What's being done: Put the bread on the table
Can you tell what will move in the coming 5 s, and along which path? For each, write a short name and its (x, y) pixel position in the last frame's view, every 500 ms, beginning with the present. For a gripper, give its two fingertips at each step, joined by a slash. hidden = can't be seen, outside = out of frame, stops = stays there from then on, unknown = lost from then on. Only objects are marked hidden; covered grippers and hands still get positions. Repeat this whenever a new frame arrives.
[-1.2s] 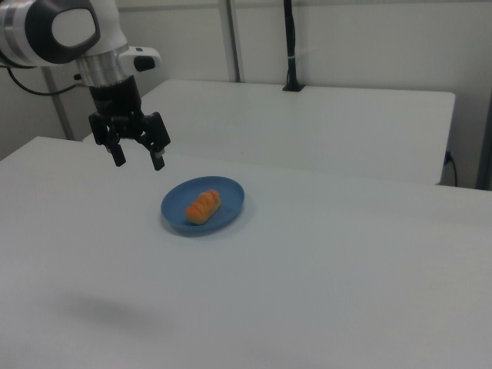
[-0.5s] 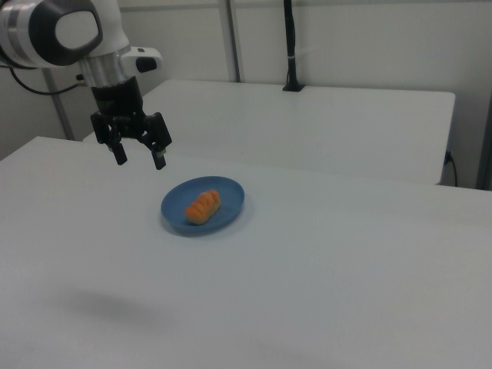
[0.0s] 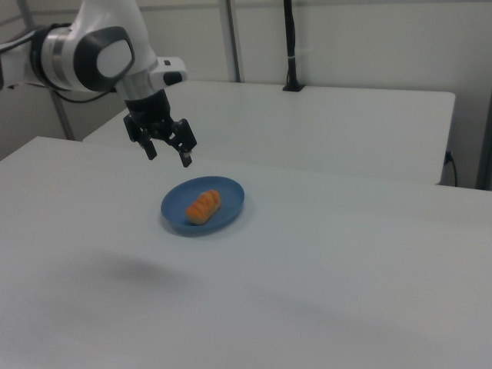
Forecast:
golden bread loaf: (203, 207) (203, 207) (203, 207) (203, 207) (192, 209) (161, 214) (129, 219) (105, 238) (92, 282) (91, 287) (91, 288)
gripper: (188, 165)/(156, 159) (210, 178)/(183, 168) (212, 197)/(185, 189) (216, 205)/(190, 199) (213, 210)/(197, 207) (205, 198)/(196, 196) (159, 195)/(149, 193) (104, 249)/(92, 248) (103, 281)/(84, 280) (108, 265)/(76, 264) (140, 203)/(110, 199)

